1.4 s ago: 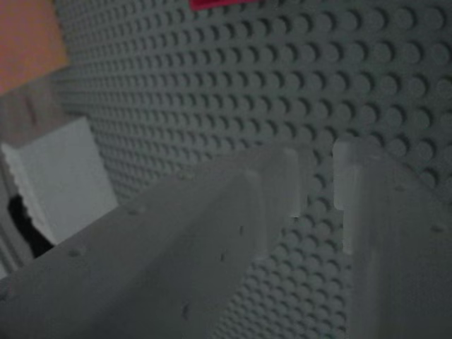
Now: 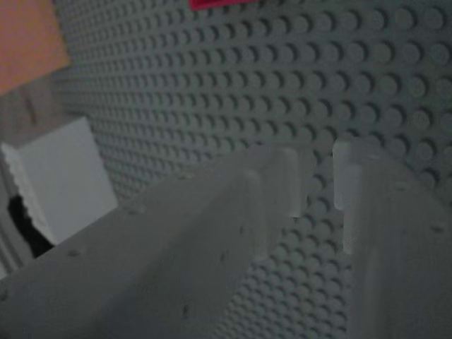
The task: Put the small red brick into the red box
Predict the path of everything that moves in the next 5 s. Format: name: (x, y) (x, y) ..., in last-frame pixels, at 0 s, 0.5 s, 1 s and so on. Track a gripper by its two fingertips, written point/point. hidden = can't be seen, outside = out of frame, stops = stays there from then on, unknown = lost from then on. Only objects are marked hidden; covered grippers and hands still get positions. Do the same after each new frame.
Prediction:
small red brick: (220, 0) hidden hidden hidden hidden (312, 96) (299, 124) (286, 153) (278, 169) stops
white robot gripper: (308, 173)/(335, 173) (308, 173)/(335, 173) (308, 173)/(335, 173) (262, 172)/(335, 173) (186, 171)/(335, 173) (131, 169)/(335, 173) (167, 169)/(335, 173) (202, 169)/(335, 173) (223, 169)/(335, 173) stops

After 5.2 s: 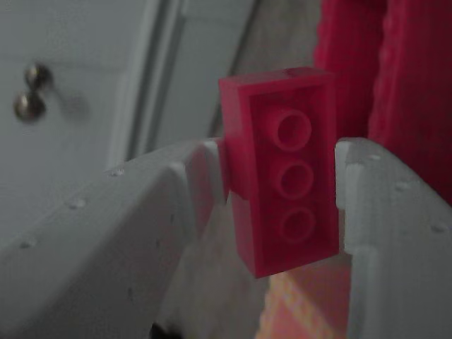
white robot gripper: (225, 169)/(337, 173) (225, 169)/(337, 173) (225, 169)/(336, 173) (234, 170)/(335, 173) (287, 172)/(335, 173) (308, 173)/(335, 173) stops

